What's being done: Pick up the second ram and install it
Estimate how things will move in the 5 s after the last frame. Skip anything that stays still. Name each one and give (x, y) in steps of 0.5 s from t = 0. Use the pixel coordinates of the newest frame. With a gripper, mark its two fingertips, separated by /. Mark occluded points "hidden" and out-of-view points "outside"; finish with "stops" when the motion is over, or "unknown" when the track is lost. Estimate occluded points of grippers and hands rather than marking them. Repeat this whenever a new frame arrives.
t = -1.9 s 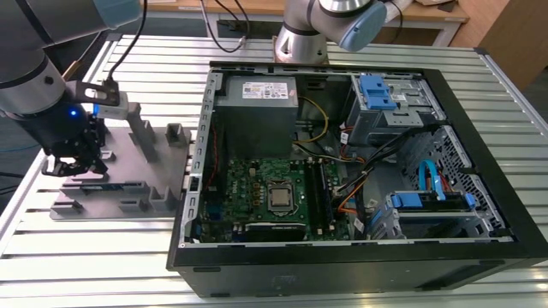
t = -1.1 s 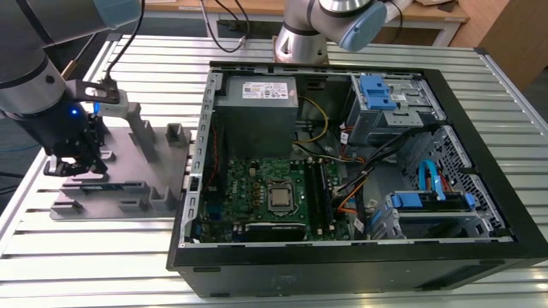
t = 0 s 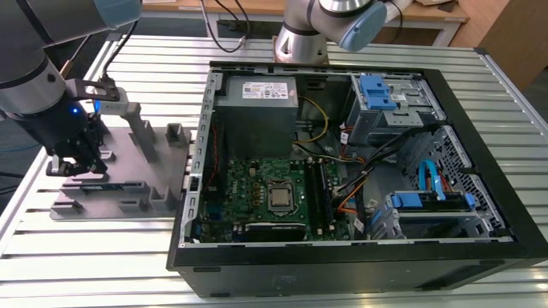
gripper: (101, 171)/(101, 171) (101, 171)/(101, 171) (102, 170)/(100, 173) (104, 165)/(98, 177) (103, 166)/(98, 179) (102, 169)/(96, 181) (101, 171)/(96, 184) (101, 173)/(95, 186) (101, 174)/(95, 187) stops

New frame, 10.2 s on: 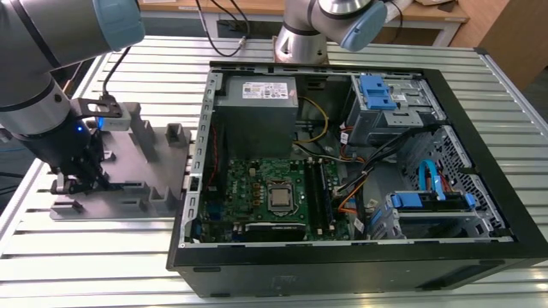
RAM stick: (104, 187) (104, 187) (103, 187) (101, 184) (99, 182) (97, 180) (95, 177) (93, 174) (91, 171) (89, 168) (86, 165)
gripper: (103, 187)/(102, 188) (103, 187)/(102, 189) (103, 187)/(102, 189) (102, 186)/(101, 187) (100, 182)/(99, 184) (98, 179)/(97, 181) (96, 176)/(95, 178) (94, 174)/(93, 175) (92, 171)/(91, 173) (90, 168)/(89, 170) (88, 165)/(88, 167)

